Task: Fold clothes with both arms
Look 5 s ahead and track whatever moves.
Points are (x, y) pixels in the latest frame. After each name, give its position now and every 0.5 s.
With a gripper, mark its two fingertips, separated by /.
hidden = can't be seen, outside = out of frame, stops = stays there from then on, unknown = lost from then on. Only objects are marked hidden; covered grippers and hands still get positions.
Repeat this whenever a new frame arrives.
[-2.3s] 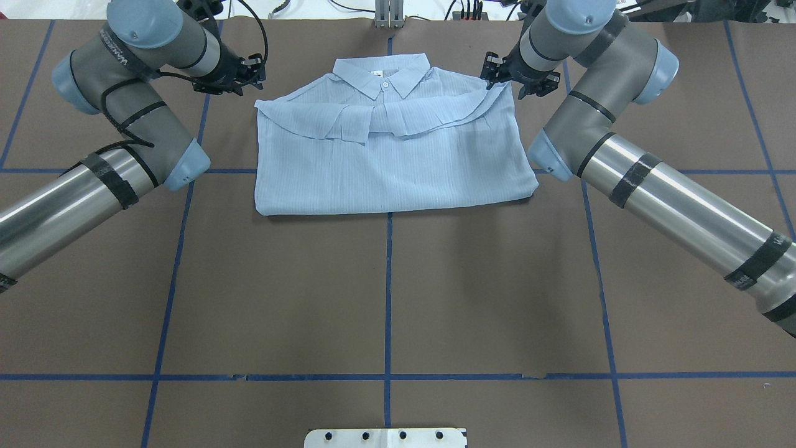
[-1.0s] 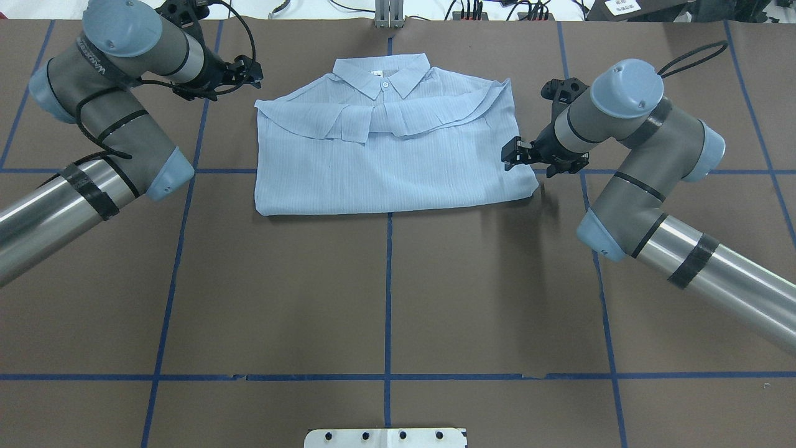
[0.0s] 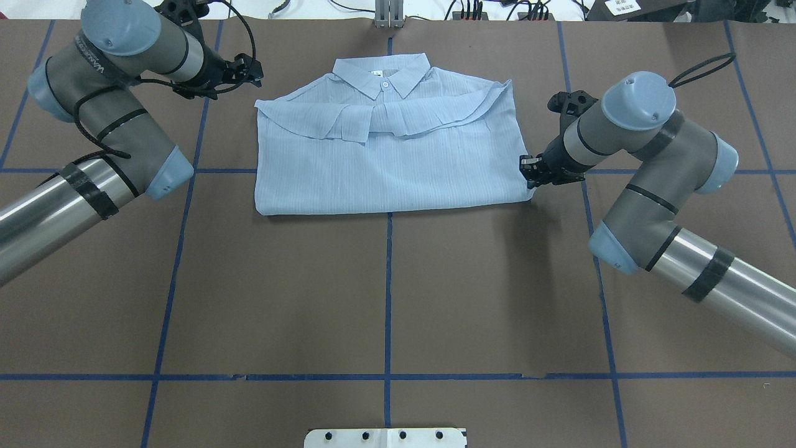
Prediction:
light blue collared shirt: (392, 142) (434, 184) (476, 225) (506, 264) (519, 299) stops
robot's left gripper: (217, 94)/(257, 83) (217, 93)/(257, 81) (214, 92)/(256, 79) (219, 94)/(261, 79) (226, 96)/(268, 81) (260, 128)/(302, 115) (312, 184)/(353, 166) (331, 212)/(371, 192) (339, 239)/(379, 221) (345, 253)/(384, 237) (360, 252)/(370, 248)
robot's right gripper: (529, 184)/(530, 185) (566, 211)/(566, 211) (608, 301)/(608, 301) (613, 419)/(613, 419) outside (559, 371)/(599, 361) (581, 278)/(625, 276) (595, 249)/(640, 251) (596, 241)/(640, 243) stops

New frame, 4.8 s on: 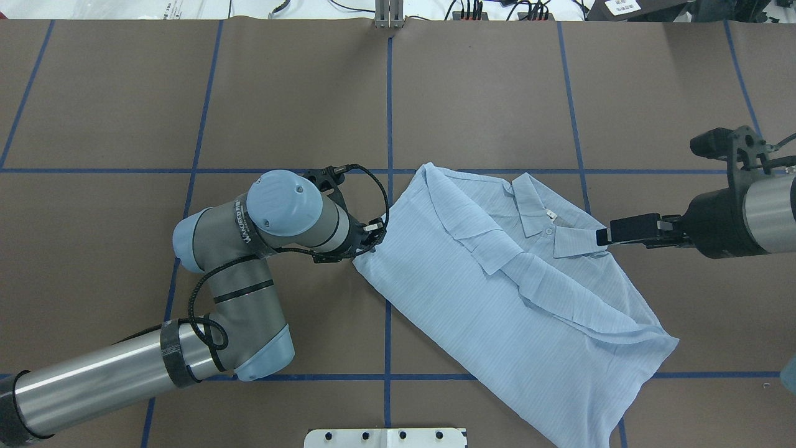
light blue collared shirt: (519, 299) (513, 296) (475, 276) (409, 228) (390, 201) stops
robot's left gripper: (353, 254)/(376, 245) (362, 249)/(363, 249) (325, 183)/(325, 183) (303, 96)/(304, 96) (314, 52)/(314, 52) (302, 53)/(325, 39) (283, 46)/(321, 26) (238, 91)/(279, 76) (210, 121)/(254, 107) (203, 137)/(247, 123) (206, 141)/(250, 127)
robot's right gripper: (597, 237)/(642, 240) (600, 234)/(645, 237) (607, 224)/(651, 228) (608, 219)/(653, 224) (602, 214)/(647, 219) (598, 209)/(642, 215) (580, 200)/(624, 205) (524, 207)/(572, 210) (434, 232)/(485, 225) (400, 252)/(446, 235) (393, 268)/(436, 247)

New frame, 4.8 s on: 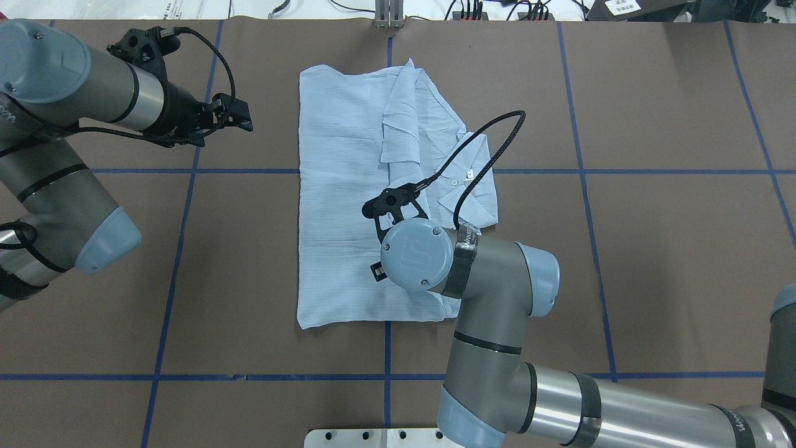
robot's left gripper: (205, 140)/(249, 126) (211, 145)/(255, 131) (216, 149)/(260, 136) (226, 150)/(270, 137) (244, 156)/(288, 142) (249, 157)/(293, 142) (248, 158)/(291, 144) (247, 158)/(290, 144) (247, 158)/(291, 144) (249, 159)/(293, 145) (258, 169)/(301, 156)
robot's right gripper: (393, 264)/(436, 245) (397, 274)/(438, 253) (407, 277)/(447, 255) (429, 263)/(469, 241) (487, 259)/(529, 239) (503, 225)/(547, 206) (446, 188)/(488, 169) (419, 180)/(458, 162) (421, 192)/(459, 174) (440, 189)/(477, 169) (482, 161)/(519, 139)

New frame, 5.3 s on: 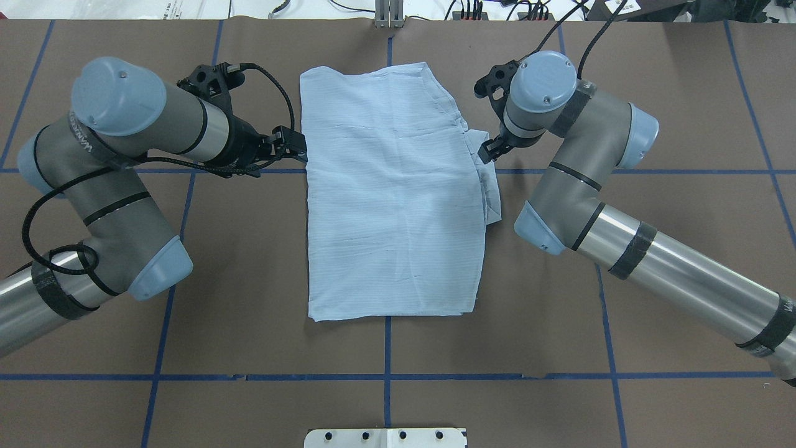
robot's left gripper: (261, 170)/(304, 157) (278, 195)/(321, 178) (306, 276)/(351, 257) (302, 316)/(343, 301) (305, 317)/(340, 304) (313, 313)/(333, 305) (326, 308)/(327, 308) stops
robot's right gripper: (492, 156)/(529, 135) (486, 164)/(524, 145) (494, 186)/(537, 174) (486, 208)/(531, 202) (483, 210)/(528, 205) (483, 211)/(528, 205) (478, 216)/(523, 213) (449, 246)/(496, 253) (436, 281)/(481, 301) (439, 299)/(481, 324) (432, 296)/(473, 320)

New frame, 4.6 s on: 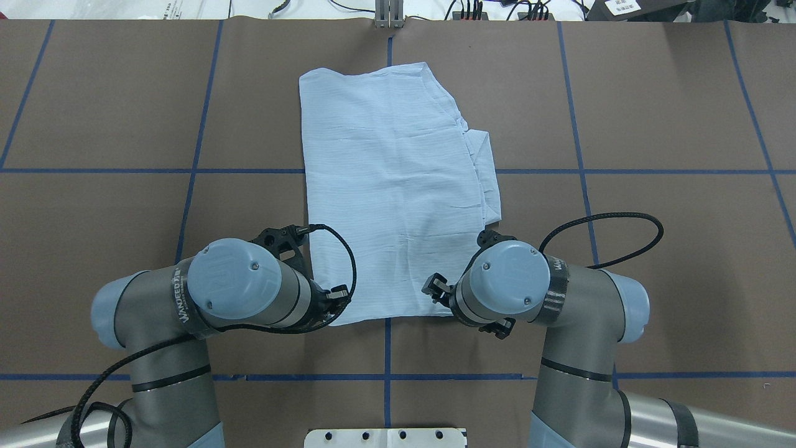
light blue collared shirt: (394, 194) (394, 194) (394, 194) (394, 194) (394, 194) (394, 194) (394, 194) (394, 204) (396, 250) (395, 272) (394, 265)
robot's left gripper: (326, 314)/(327, 314) (328, 314)/(328, 313) (328, 313)/(329, 313) (328, 313)/(329, 312) (328, 312)/(329, 312) (327, 311)/(328, 310) (328, 310)/(329, 310) (337, 313)/(337, 313) (337, 353)/(338, 353) (320, 384)/(321, 383) (316, 338)/(317, 338)
robot's right gripper: (438, 299)/(480, 324) (432, 296)/(473, 320) (433, 297)/(474, 321) (433, 299)/(471, 321) (439, 304)/(461, 317) (438, 306)/(447, 310) (439, 299)/(440, 300) (438, 308)/(439, 308) (436, 362)/(438, 363) (436, 391)/(437, 392) (424, 322)/(426, 323)

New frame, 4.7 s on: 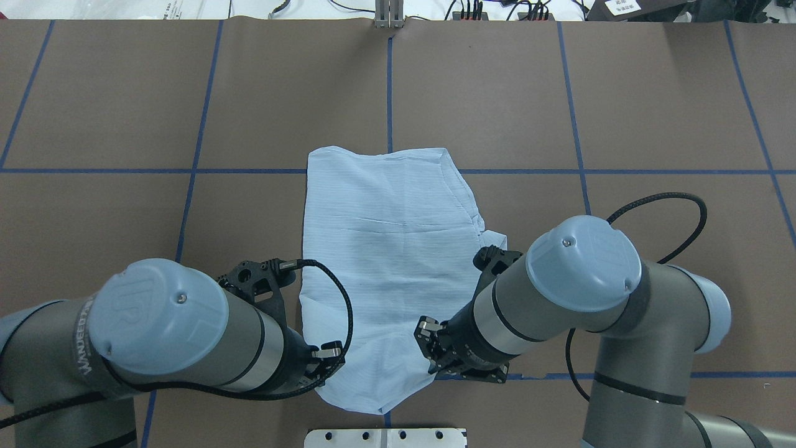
light blue collared shirt: (394, 276) (394, 258) (394, 239) (396, 227) stops
robot's left gripper: (319, 377)/(320, 377) (315, 305)/(316, 305) (311, 221)/(312, 221) (317, 180)/(317, 180) (319, 167)/(319, 166) (323, 164)/(324, 163) (291, 147)/(320, 132) (244, 133)/(286, 117) (131, 91)/(179, 87) outside/(34, 67) outside
robot's right gripper: (434, 371)/(435, 371) (421, 293)/(422, 293) (424, 223)/(425, 224) (414, 181)/(415, 182) (417, 166)/(418, 167) (415, 167)/(417, 168) (406, 156)/(442, 175) (406, 151)/(450, 166) (502, 112)/(549, 112) (644, 92)/(691, 84) (778, 136)/outside

